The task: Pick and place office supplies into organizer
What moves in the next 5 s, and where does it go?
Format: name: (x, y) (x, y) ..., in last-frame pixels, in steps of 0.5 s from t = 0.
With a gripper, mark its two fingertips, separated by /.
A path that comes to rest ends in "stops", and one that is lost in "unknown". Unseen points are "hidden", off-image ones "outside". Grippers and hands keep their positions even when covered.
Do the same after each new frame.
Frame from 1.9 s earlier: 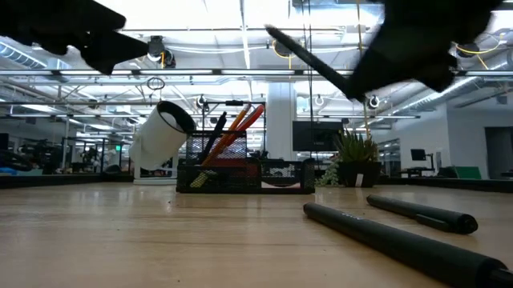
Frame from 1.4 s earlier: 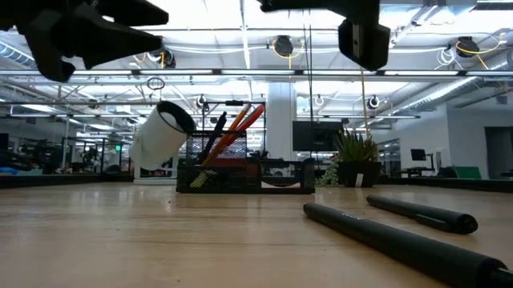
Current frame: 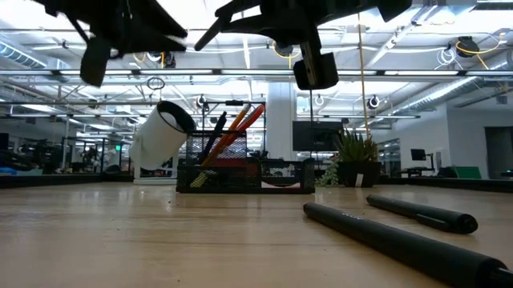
black pen: (216, 28) (216, 41) (214, 45) (211, 41) (209, 35) (208, 30) (204, 34) (212, 46) (198, 54) (200, 72) (203, 90)
robot's left gripper: (189, 35)/(186, 47) (186, 36)/(183, 48) (201, 24)/(195, 48) (216, 37)/(210, 59) (224, 37)/(220, 54) (222, 42)/(221, 46) (220, 36)/(220, 38) (222, 48)/(223, 49) (209, 55)/(211, 54) (201, 59)/(201, 58) (212, 87)/(213, 86)
robot's right gripper: (219, 18)/(221, 24) (220, 37)/(222, 42) (219, 35)/(221, 40) (217, 33)/(219, 38) (213, 25)/(215, 30) outside/(209, 12) outside outside/(267, 8) (276, 12)/(276, 28) (265, 26)/(268, 39) (261, 25)/(264, 38)

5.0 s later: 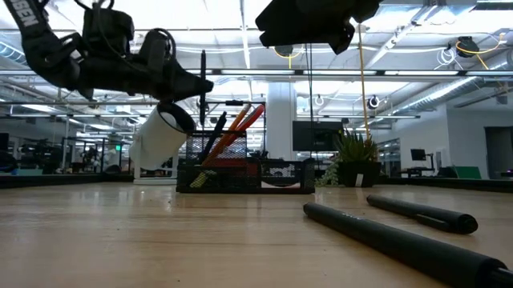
black pen: (203, 90) (194, 152) stops
black pen: (422, 214) (422, 214) (422, 214) (422, 214) (422, 214) (422, 214) (449, 214) (457, 214) (453, 212) (450, 210) (443, 209)
robot's left gripper: (212, 87)/(213, 86) (217, 102)/(219, 98) (220, 94)/(219, 86) (203, 36)/(189, 22) (187, 36)/(170, 16) (168, 27)/(144, 4) (165, 24)/(140, 2) (164, 35)/(138, 14) stops
robot's right gripper: (261, 25)/(264, 38) (262, 23)/(265, 36) (277, 65)/(281, 77) (304, 68)/(306, 86) outside (407, 190)/(413, 189) (443, 133)/(448, 134) (406, 91)/(417, 98) (438, 155)/(472, 163) (485, 216)/(511, 222) outside

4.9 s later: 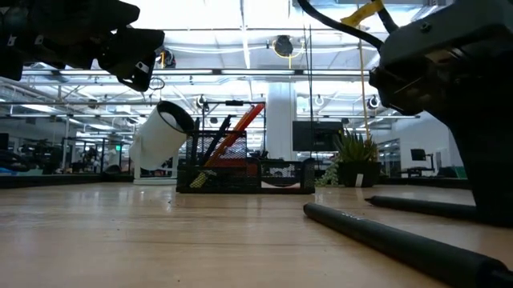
black pen: (446, 210) (434, 209) (412, 203) (385, 192) (256, 96) (226, 78) (195, 60) (168, 44) (163, 35) stops
robot's left gripper: (163, 35)/(138, 13) (167, 37)/(143, 16) (175, 42)/(158, 15) (168, 44)/(158, 6) (146, 75)/(152, 39) (141, 72)/(153, 40) (150, 75)/(161, 43) (158, 65)/(168, 33) (158, 62)/(169, 30) (156, 43)/(168, 12) (154, 51)/(170, 16)
robot's right gripper: outside outside (452, 208)/(453, 208) (433, 200)/(431, 199) (323, 137)/(319, 137) (244, 79)/(242, 76) (218, 79)/(216, 76) (207, 81)/(205, 77) (193, 65)/(192, 61) (186, 59)/(184, 56) (183, 58)/(182, 56)

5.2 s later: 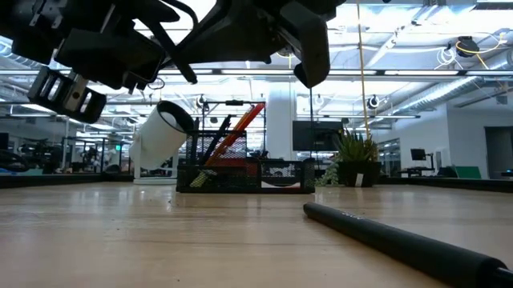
black pen: (159, 32) (127, 52) (94, 73) (127, 96) (150, 86) (172, 76) (191, 69) (194, 70) (192, 69) (195, 72) (201, 79)
robot's left gripper: (160, 51)/(174, 16) (162, 45)/(164, 38) (146, 84)/(148, 79) (161, 89)/(160, 84) (188, 59)/(187, 56) (193, 51)/(193, 49) (203, 57)/(202, 55) (204, 58)/(203, 55) (206, 58)/(205, 56) (209, 53)/(208, 44) (200, 114)/(194, 93)
robot's right gripper: (183, 57)/(182, 55) (181, 62)/(180, 60) (194, 57)/(193, 53) outside outside (229, 1)/(237, 38) (211, 10)/(221, 46) (206, 13)/(214, 48) (193, 13)/(198, 36) (194, 21)/(195, 25) (198, 34)/(200, 38)

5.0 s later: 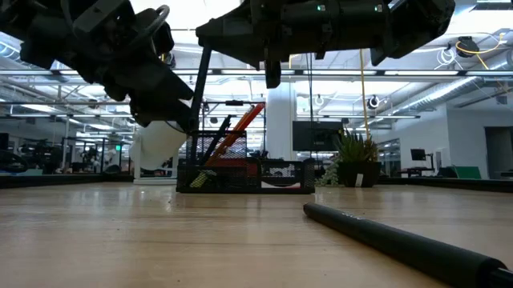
black pen: (201, 79) (208, 75) (216, 76) (214, 105) (212, 134) (211, 151) stops
robot's left gripper: (200, 114)/(194, 93) (164, 63)/(151, 32) (151, 49)/(135, 18) (151, 50)/(135, 20) (149, 56)/(134, 26) (148, 66)/(133, 39) (126, 38)/(94, 7) (130, 52)/(105, 32) (114, 21)/outside (111, 31)/(69, 5) (111, 35)/(70, 10)
robot's right gripper: (198, 34)/(200, 38) (207, 31)/(209, 34) (210, 45)/(212, 46) (197, 86)/(203, 87) outside/(201, 1) outside outside outside/(259, 6) outside outside/(366, 13) (427, 168)/(449, 176)

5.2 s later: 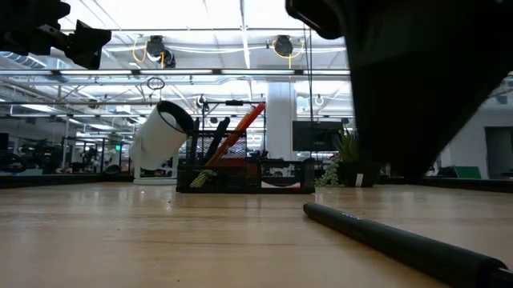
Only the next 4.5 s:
black pen: (410, 246) (410, 246) (400, 243) (369, 228) (329, 201) (275, 149) (205, 103) (124, 60) (101, 54) (77, 47)
robot's left gripper: (111, 35)/(69, 12) (113, 46)/(72, 24) (114, 44)/(73, 22) (114, 45)/(73, 18) (114, 48)/(75, 17) (114, 48)/(75, 13) (107, 54)/(82, 4) (102, 73)/(96, 21) (88, 52)/outside (90, 68)/(83, 12)
robot's right gripper: (395, 165)/(418, 173) (400, 200)/(425, 206) (431, 283)/(452, 278) (405, 250)/(406, 249) (362, 202)/(363, 201) (324, 148)/(324, 148) (260, 104)/(260, 104) (170, 56)/(170, 55) (145, 58)/(145, 57) (126, 40)/(126, 40)

